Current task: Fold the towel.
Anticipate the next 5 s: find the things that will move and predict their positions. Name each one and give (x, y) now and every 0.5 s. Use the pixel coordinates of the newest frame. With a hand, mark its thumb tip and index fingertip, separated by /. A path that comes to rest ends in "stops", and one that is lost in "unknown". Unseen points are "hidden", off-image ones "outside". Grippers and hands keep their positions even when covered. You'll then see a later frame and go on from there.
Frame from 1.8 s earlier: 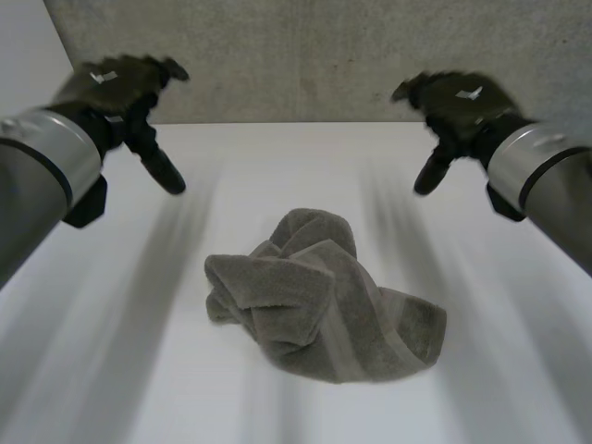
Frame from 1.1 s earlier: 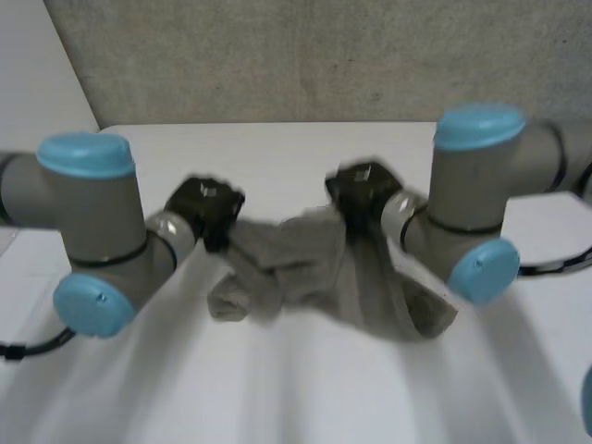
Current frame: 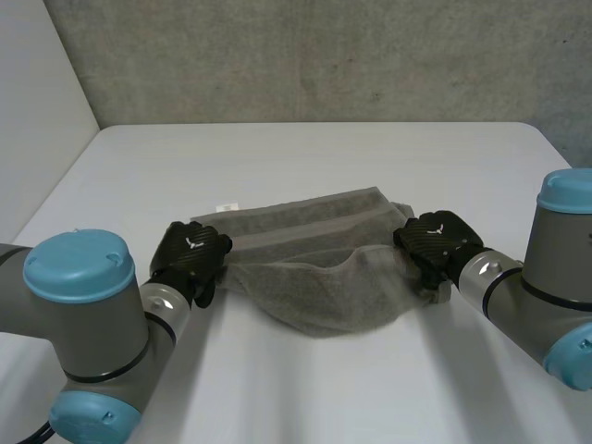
gray towel: (319, 262) (320, 263) (324, 253) (343, 262) (362, 271) (381, 280) (392, 284) (384, 286) (389, 284) (397, 276) (405, 269)
left hand: (205, 302)/(228, 246) (209, 310)/(234, 252) (209, 310)/(234, 252) (224, 323)/(254, 265) (239, 335)/(273, 279) (254, 348)/(293, 292) (262, 332)/(297, 279) (281, 329)/(319, 277) (291, 341)/(335, 282) (301, 348)/(343, 279) (311, 356)/(351, 275)
right hand: (426, 283)/(398, 239) (419, 285)/(391, 222) (427, 242)/(406, 198) (447, 244)/(427, 200) (467, 246)/(448, 203) (487, 248)/(469, 205) (509, 242)/(492, 205) (502, 303)/(453, 225) (455, 286)/(416, 238) (463, 265)/(429, 220) (470, 245)/(442, 201)

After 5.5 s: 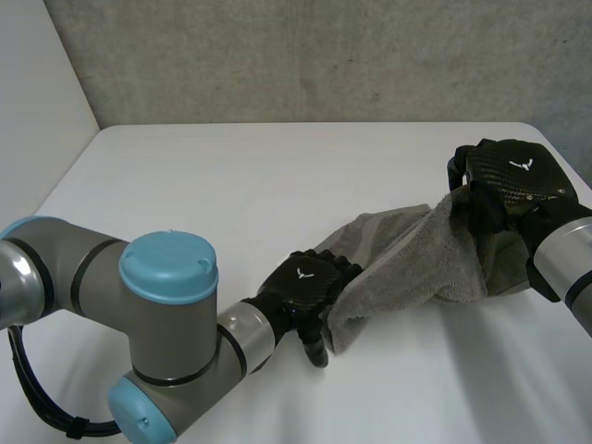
gray towel: (413, 261) (413, 237) (393, 209) (312, 93) (292, 199) (291, 235) (298, 234) (310, 239) (319, 241) (318, 242) (329, 215)
left hand: (321, 363)/(360, 272) (297, 275)/(322, 216) (257, 174)/(275, 134) (205, 29)/(219, 22) (215, 237)/(241, 198) (224, 308)/(253, 257) (221, 309)/(250, 257) (195, 300)/(221, 248) (191, 308)/(218, 257) (191, 317)/(219, 272) (165, 253)/(192, 196)
right hand: (477, 224)/(454, 183) (477, 202)/(455, 161) (466, 200)/(438, 169) (435, 55)/(416, 28) (407, 221)/(374, 179) (412, 282)/(384, 237) (443, 276)/(419, 231) (475, 263)/(455, 220) (485, 259)/(465, 216) (481, 264)/(462, 220) (503, 223)/(480, 177)

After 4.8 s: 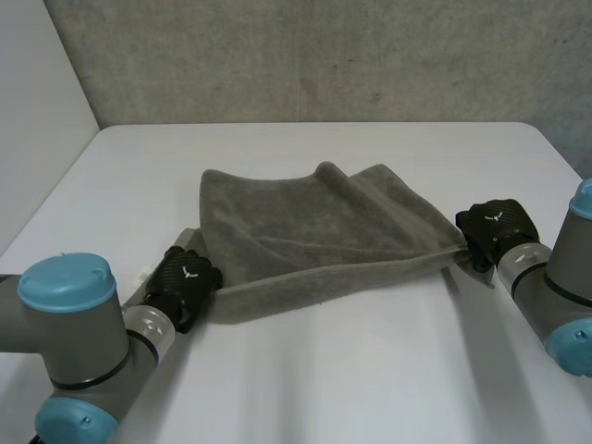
gray towel: (317, 242) (347, 174) (331, 239) (323, 227) (314, 215) (335, 246) (339, 257) (340, 227) (335, 235) stops
left hand: (191, 323)/(219, 281) (126, 148)/(151, 69) (174, 191)/(199, 148) (179, 229)/(203, 183) (183, 266)/(206, 218) (146, 303)/(182, 242) (185, 258)/(213, 222) (218, 202)/(240, 170) (194, 226)/(218, 149) (193, 246)/(213, 156) (197, 265)/(212, 169)
right hand: (479, 266)/(461, 223) (538, 159)/(510, 109) (488, 180)/(458, 146) (468, 225)/(438, 187) (447, 269)/(417, 228) (523, 287)/(482, 235) (493, 248)/(459, 212) (468, 192)/(450, 162) (485, 236)/(461, 168) (496, 255)/(475, 196) (505, 269)/(488, 229)

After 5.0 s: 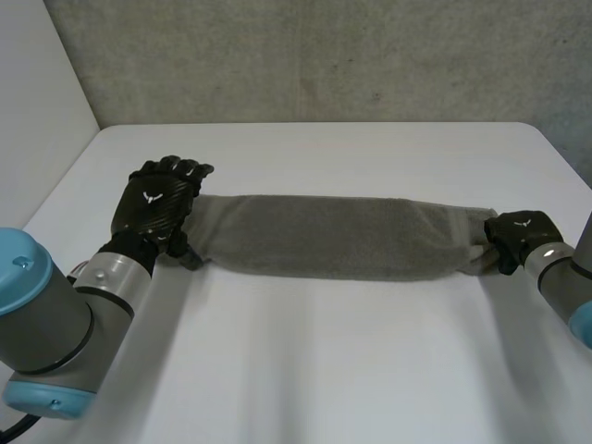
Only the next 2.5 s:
gray towel: (331, 237) (331, 241) (331, 246) (332, 249) (327, 247) (317, 253)
left hand: (197, 265)/(212, 169) (201, 268)/(216, 172) (205, 270)/(221, 174) (228, 268)/(250, 172) (233, 239)/(253, 138) (225, 217)/(235, 111)
right hand: (505, 269)/(488, 229) (460, 264)/(438, 213) (415, 259)/(387, 197) (413, 273)/(385, 216) (368, 259)/(343, 216) (320, 244)/(289, 189)

